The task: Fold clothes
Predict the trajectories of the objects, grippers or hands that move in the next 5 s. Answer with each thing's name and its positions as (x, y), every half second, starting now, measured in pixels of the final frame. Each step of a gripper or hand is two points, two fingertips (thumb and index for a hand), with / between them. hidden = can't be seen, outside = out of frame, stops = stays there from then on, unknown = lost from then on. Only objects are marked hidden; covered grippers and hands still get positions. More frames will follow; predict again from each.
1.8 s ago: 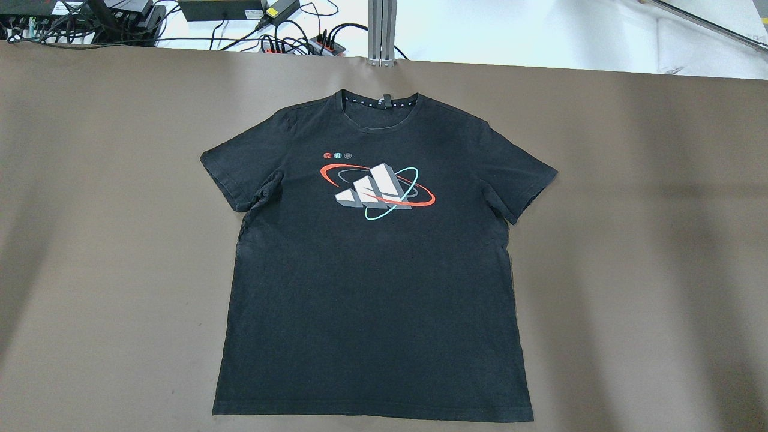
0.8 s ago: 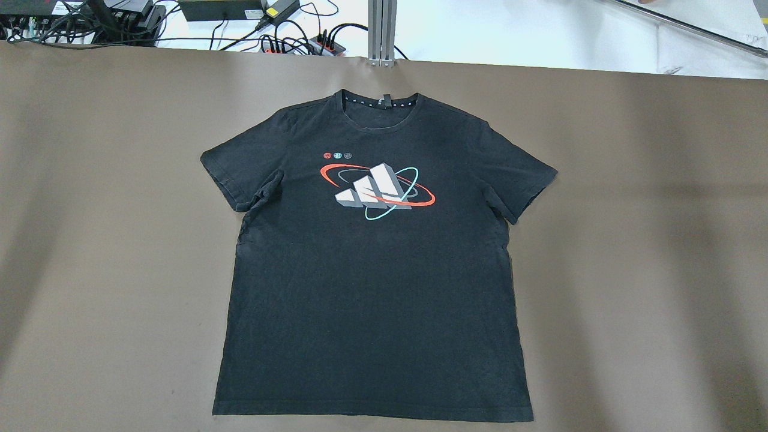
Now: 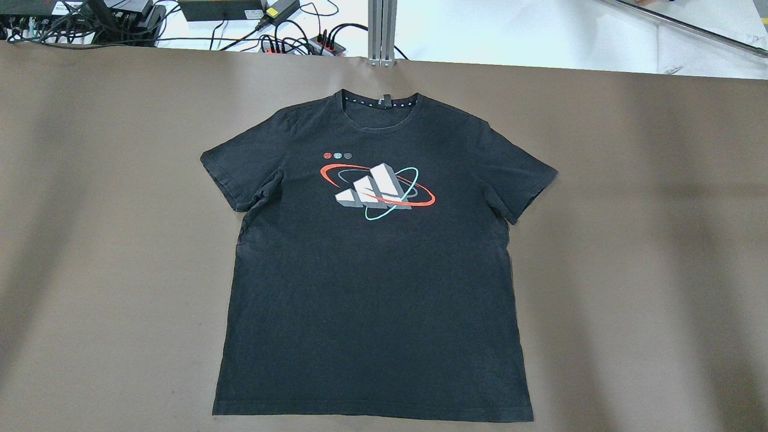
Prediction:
metal reacher tool: (694, 26) (691, 26) (696, 21) (703, 17) (699, 20) (707, 16) (708, 13) (703, 18) (698, 23) stops
hand on the right: outside outside (658, 17)/(672, 14) outside (653, 9)/(663, 19) (656, 15)/(666, 32) (655, 19)/(666, 38) (664, 15)/(676, 33) (671, 11)/(684, 28) (665, 10)/(673, 26) (660, 7)/(666, 23)
robot's left gripper: outside outside outside (38, 59)/(80, 73) (140, 98)/(175, 106) (185, 136)/(217, 141) (197, 148)/(222, 152) (195, 156)/(218, 160) (210, 155)/(213, 156) (217, 140)/(218, 140) (257, 110)/(258, 110)
robot's right gripper: outside outside (767, 139)/outside (636, 139)/(680, 130) (571, 146)/(611, 141) (561, 151)/(600, 146) stops

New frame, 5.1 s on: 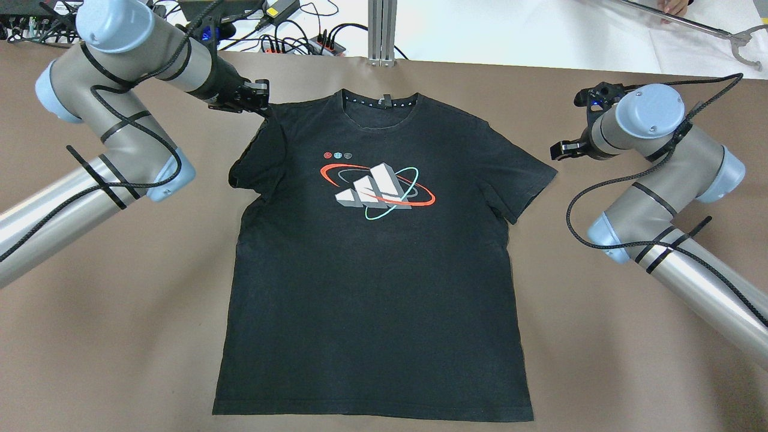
hand on the right: (659, 6)/(665, 22) (656, 7)/(662, 23) (655, 7)/(663, 22) (661, 9)/(671, 21) (696, 24)/(716, 35) (723, 36)/(751, 46) (722, 37)/(749, 45) (719, 37)/(747, 44) (718, 37)/(745, 44) stops
robot's left gripper: (271, 115)/(272, 114) (336, 152)/(337, 152) (355, 157)/(359, 157) (347, 155)/(374, 149) (339, 156)/(377, 148) (338, 155)/(376, 148) (337, 155)/(376, 147) (338, 154)/(376, 147) (332, 143)/(370, 136) (289, 136)/(326, 135) (276, 134)/(313, 135)
robot's right gripper: (561, 156)/(600, 151) (562, 157)/(601, 152) (557, 162)/(596, 157) (550, 160)/(589, 156) (534, 160)/(569, 161) (536, 165)/(566, 166) (541, 170)/(561, 170) (548, 170)/(553, 171) (539, 161)/(540, 161) (491, 134)/(491, 134) (430, 143)/(431, 143)

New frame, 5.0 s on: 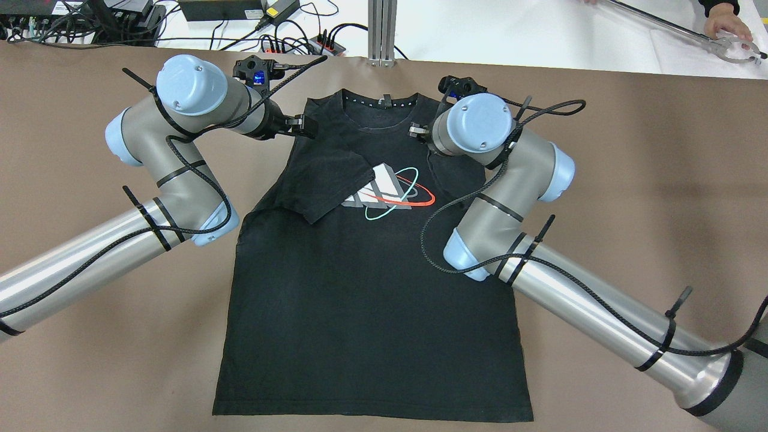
robot's left gripper: (276, 134)/(313, 135) (272, 136)/(309, 137) (275, 135)/(312, 135) (270, 158)/(307, 150) (255, 240)/(291, 227) (234, 341)/(271, 326) (209, 398)/(248, 383) (204, 411)/(242, 397) (212, 409)/(245, 396) (216, 403)/(235, 395) (223, 399)/(225, 399)
robot's right gripper: (429, 144)/(430, 144) (409, 162)/(412, 162) (389, 158)/(422, 163) (405, 182)/(443, 192) (421, 260)/(459, 275) (440, 339)/(478, 359) (467, 382)/(503, 403) stops

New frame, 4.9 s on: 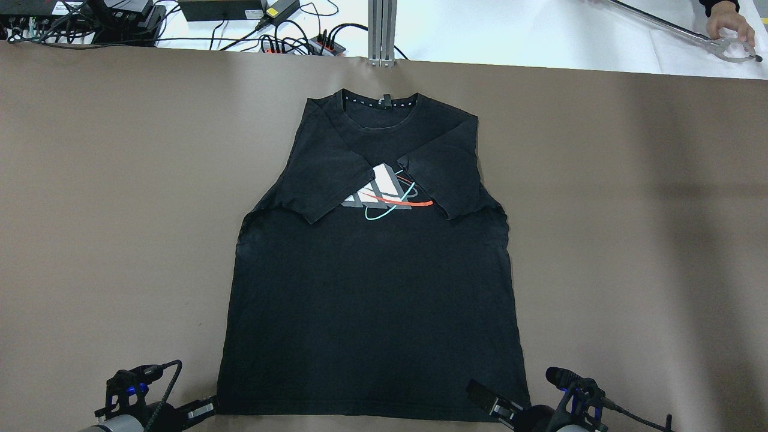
black printed t-shirt: (374, 263) (374, 263) (374, 263) (374, 263) (374, 263) (375, 260) (376, 258) (374, 270) (374, 309) (373, 323) (371, 303)
robot's left gripper: (220, 400)/(228, 397) (226, 399)/(227, 399) (227, 400)/(228, 399) (227, 399)/(228, 399) (228, 398)/(229, 398) (226, 386)/(227, 385) (223, 335)/(225, 334) (210, 351)/(211, 351) outside (181, 343)/(183, 343) (201, 244)/(202, 243)
robot's right gripper: (471, 384)/(508, 405) (481, 385)/(518, 405) (501, 389)/(536, 406) (503, 389)/(530, 403) (512, 393)/(518, 397) (505, 392)/(506, 393) (510, 356)/(511, 357) (522, 392)/(523, 392) outside (567, 402)/(568, 402) (549, 303)/(550, 303)

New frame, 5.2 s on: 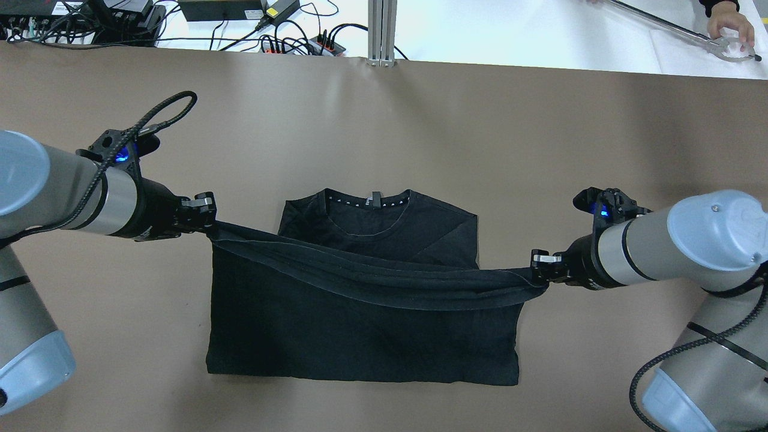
black printed t-shirt: (371, 295) (372, 286) (371, 282) (370, 279) (370, 277) stops
robot's left gripper: (214, 226)/(215, 226) (233, 195)/(234, 194) (244, 177)/(245, 177) (247, 176)/(249, 176) (230, 166)/(250, 162) (209, 192)/(252, 185) (196, 256)/(235, 255) (200, 294)/(238, 295) (205, 319)/(241, 322) (216, 331)/(240, 333) (222, 319)/(225, 319)
robot's right gripper: (535, 277)/(536, 277) (530, 252)/(531, 252) (524, 237)/(525, 238) (522, 234)/(530, 235) (509, 217)/(549, 220) (506, 215)/(549, 217) (503, 216)/(545, 217) stops

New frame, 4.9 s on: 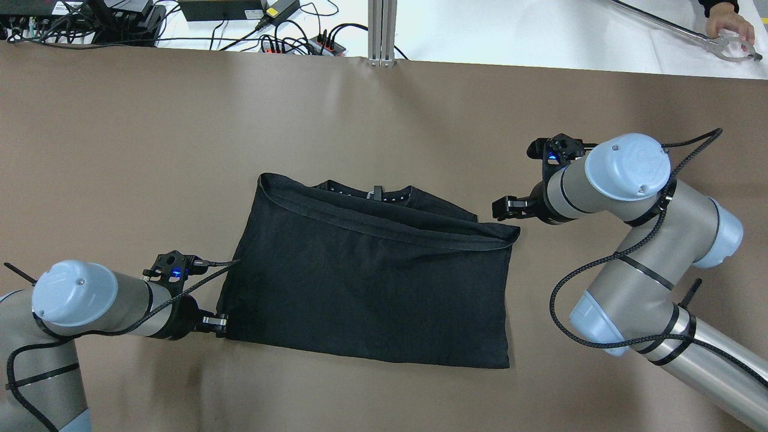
black printed t-shirt: (368, 277) (358, 264) (357, 234) (365, 212) (367, 204) stops
robot's left gripper: (226, 327)/(228, 327) (209, 264)/(212, 264) (244, 159)/(246, 159) (302, 99)/(304, 99) (309, 83)/(313, 83) (258, 60)/(291, 58) (251, 71)/(289, 69) (249, 72)/(287, 71) (245, 75)/(283, 73) stops
robot's right gripper: (500, 216)/(543, 217) (500, 217)/(542, 218) (500, 217)/(542, 218) (500, 218)/(542, 218) (500, 217)/(542, 218) (473, 202)/(515, 204) (419, 220)/(460, 231) (375, 264)/(416, 260) (388, 282)/(418, 264) (398, 290)/(419, 274) (401, 298)/(417, 285)

